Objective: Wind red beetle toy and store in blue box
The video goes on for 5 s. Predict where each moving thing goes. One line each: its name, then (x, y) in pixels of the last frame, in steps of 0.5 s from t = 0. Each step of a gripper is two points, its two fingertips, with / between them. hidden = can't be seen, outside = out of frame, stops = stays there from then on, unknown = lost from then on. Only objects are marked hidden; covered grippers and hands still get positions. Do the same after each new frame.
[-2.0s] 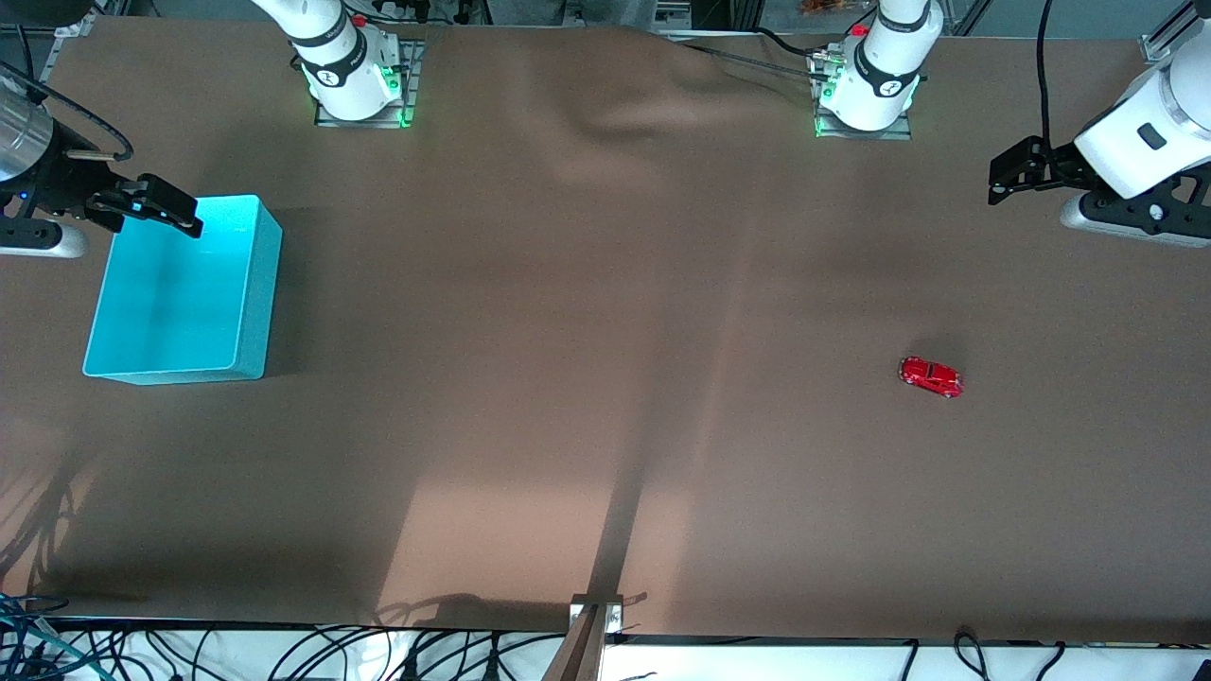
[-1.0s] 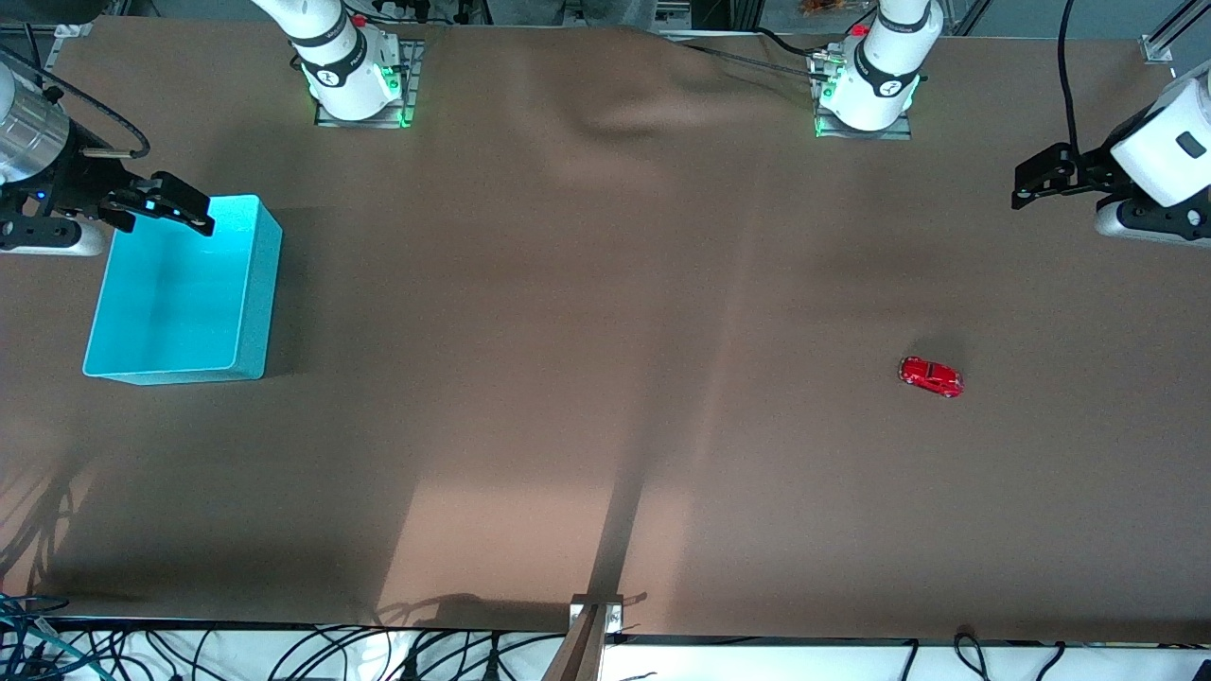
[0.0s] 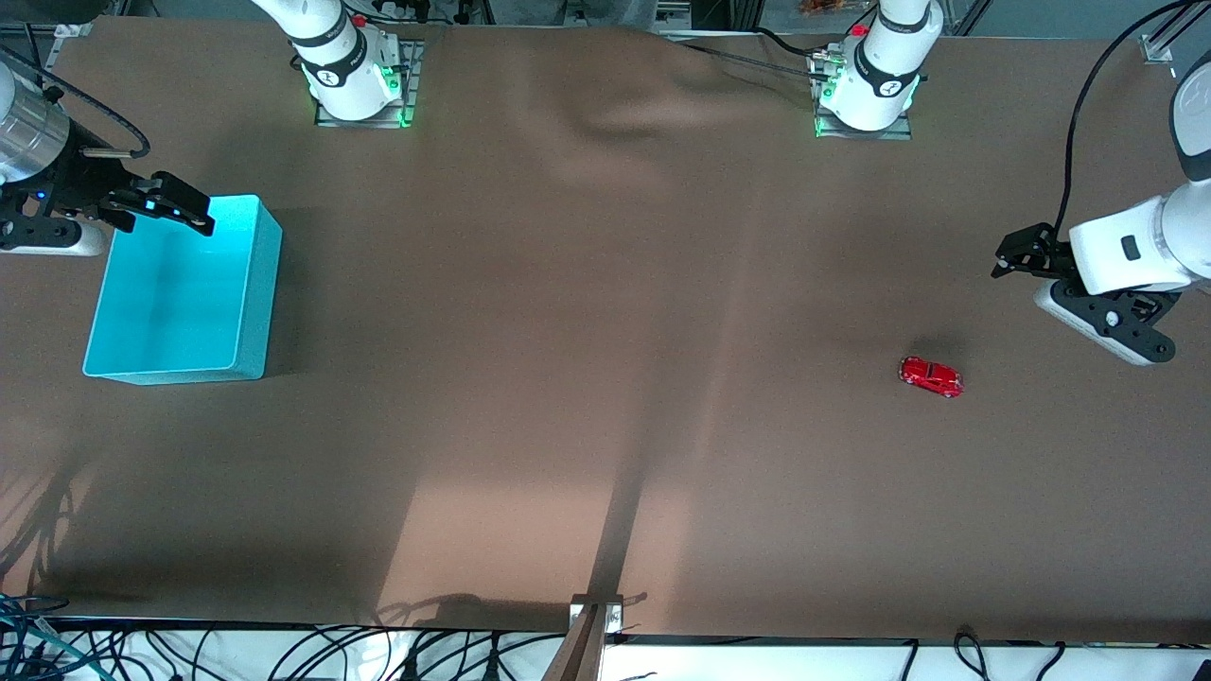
red beetle toy car: (931, 376) (931, 376) (931, 376) (931, 376) (931, 376) (931, 376) (931, 376) (949, 375) (994, 372) (1026, 371) (1031, 373)
robot's left gripper: (1006, 282)/(1061, 327) (991, 323)/(1016, 379) (977, 324)/(992, 378) (960, 335)/(962, 387) (943, 346)/(935, 393) (941, 357)/(933, 399) (936, 369)/(931, 390) (961, 367)/(957, 389) (1013, 361)/(1015, 383) (1031, 363)/(1034, 385) (1033, 363)/(1036, 385)

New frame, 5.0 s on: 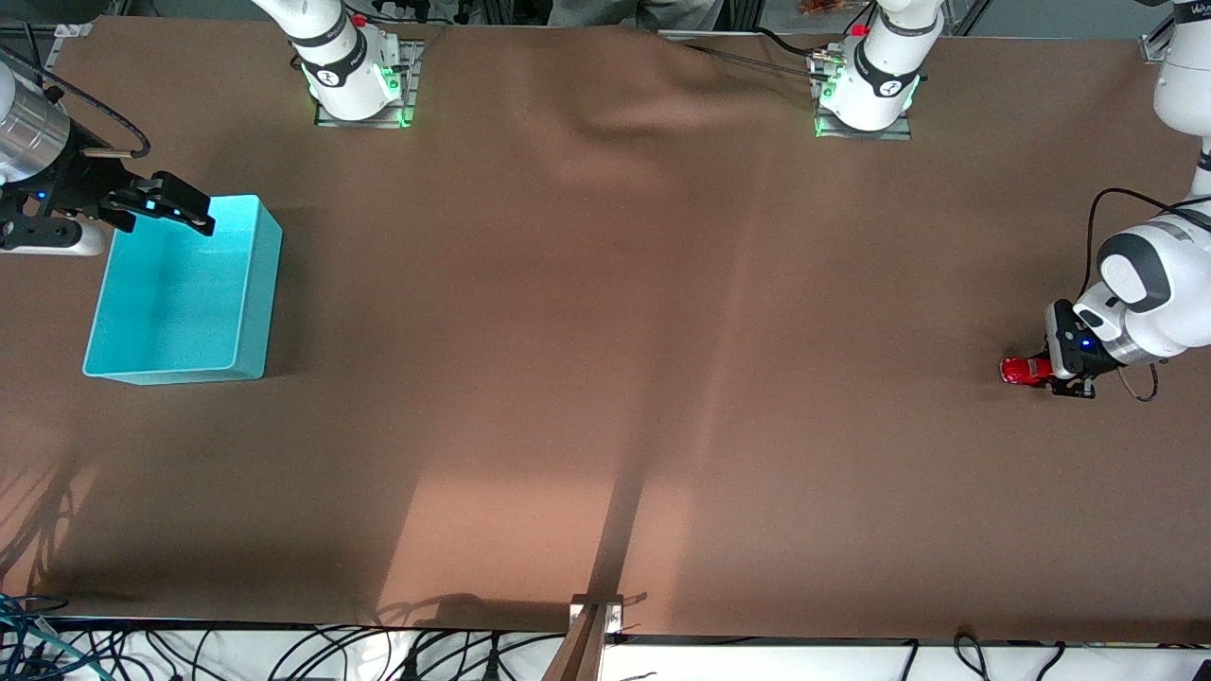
red beetle toy car: (1031, 373) (1043, 373) (982, 365) (733, 333) (489, 304) (335, 286) (314, 284) stops
robot's left gripper: (1033, 363)/(1036, 385) (1042, 350)/(1049, 390) (1051, 350)/(1060, 395) (1079, 365)/(1092, 415) (1106, 381)/(1135, 435) (1095, 371)/(1141, 420) (1051, 354)/(1110, 394) (1018, 328)/(1084, 358) (970, 277)/(1048, 294) (994, 250)/(1075, 262) (1024, 265)/(1102, 276)
robot's right gripper: (135, 226)/(208, 228) (136, 226)/(208, 228) (136, 226)/(208, 228) (136, 226)/(208, 228) (136, 226)/(208, 228) (136, 226)/(208, 228) (140, 219)/(208, 225) (188, 227)/(245, 249) (258, 228)/(298, 263) (300, 238)/(330, 273) (306, 269)/(333, 303)

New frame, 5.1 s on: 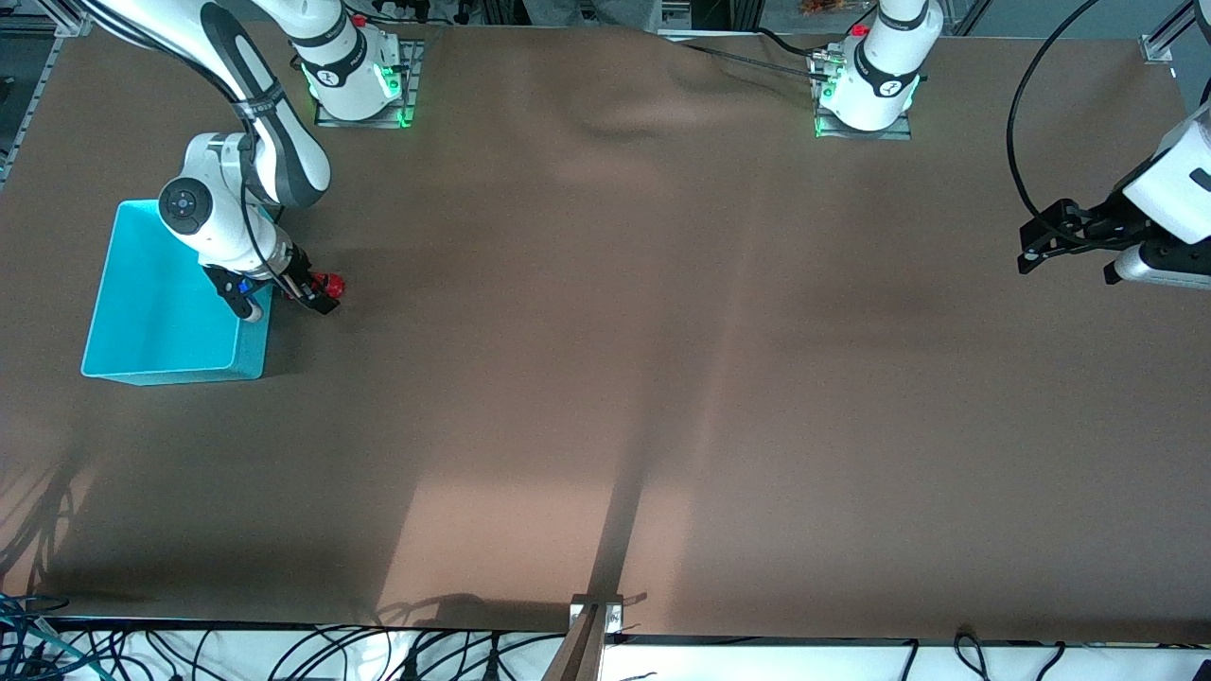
red beetle toy car: (314, 284) (316, 289) (308, 297) (280, 296) (234, 276) (191, 254) (185, 255) (199, 258) (210, 257) stops
robot's left gripper: (1022, 265)/(1100, 275) (1021, 258)/(1100, 269) (1017, 248)/(1094, 257) (1017, 251)/(1093, 260) (1025, 253)/(1102, 262) (1023, 263)/(1103, 274) (1024, 289)/(1105, 301) stops
robot's right gripper: (305, 273)/(331, 307) (309, 277)/(331, 304) (310, 281)/(327, 298) (280, 277)/(305, 291) (217, 250)/(247, 246) (163, 235)/(191, 226) (180, 248)/(207, 239) (190, 248)/(216, 241) (201, 247)/(226, 239) (191, 249)/(231, 237) (169, 264)/(219, 249)

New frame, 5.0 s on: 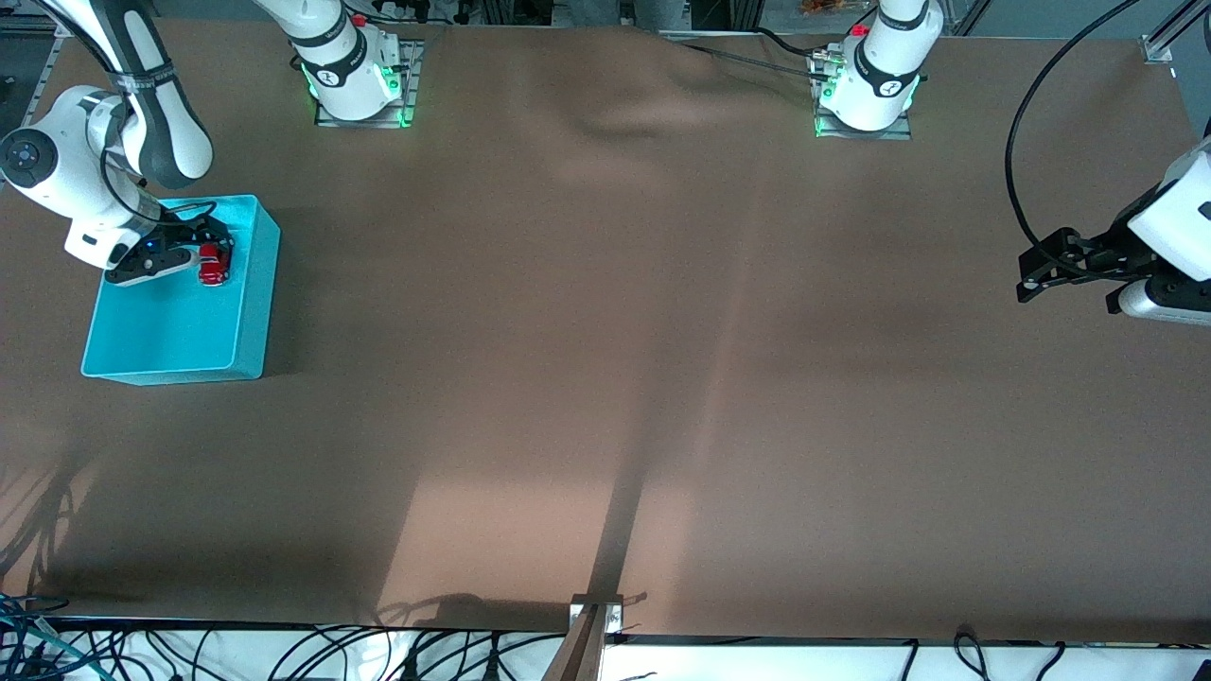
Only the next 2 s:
robot's right gripper: (169, 264)/(219, 249) (134, 242)/(190, 231) (94, 197)/(160, 199) (88, 188)/(161, 188) unknown

